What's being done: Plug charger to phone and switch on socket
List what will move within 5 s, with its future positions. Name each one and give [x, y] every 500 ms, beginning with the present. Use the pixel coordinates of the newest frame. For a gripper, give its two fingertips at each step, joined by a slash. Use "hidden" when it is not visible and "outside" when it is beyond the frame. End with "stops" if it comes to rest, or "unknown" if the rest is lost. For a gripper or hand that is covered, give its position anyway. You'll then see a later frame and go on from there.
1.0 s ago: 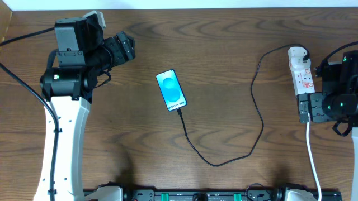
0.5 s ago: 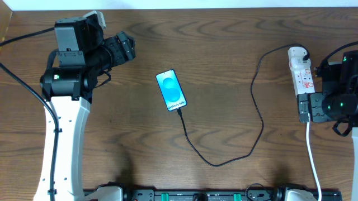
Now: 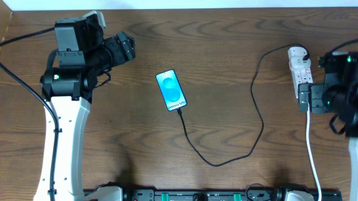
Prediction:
robot's left gripper: [111, 45]/[135, 38] [110, 45]/[134, 38] [110, 45]/[134, 38] [110, 45]/[134, 38] [110, 45]/[134, 38] [110, 45]/[134, 38] [111, 50]/[135, 42] [106, 62]/[134, 63] [114, 82]/[141, 90] [118, 102]/[143, 110] [114, 109]/[140, 115]
robot's right gripper: [301, 91]/[341, 87] [291, 100]/[330, 98] [280, 106]/[317, 104] [275, 109]/[310, 107] [272, 112]/[306, 110] stops

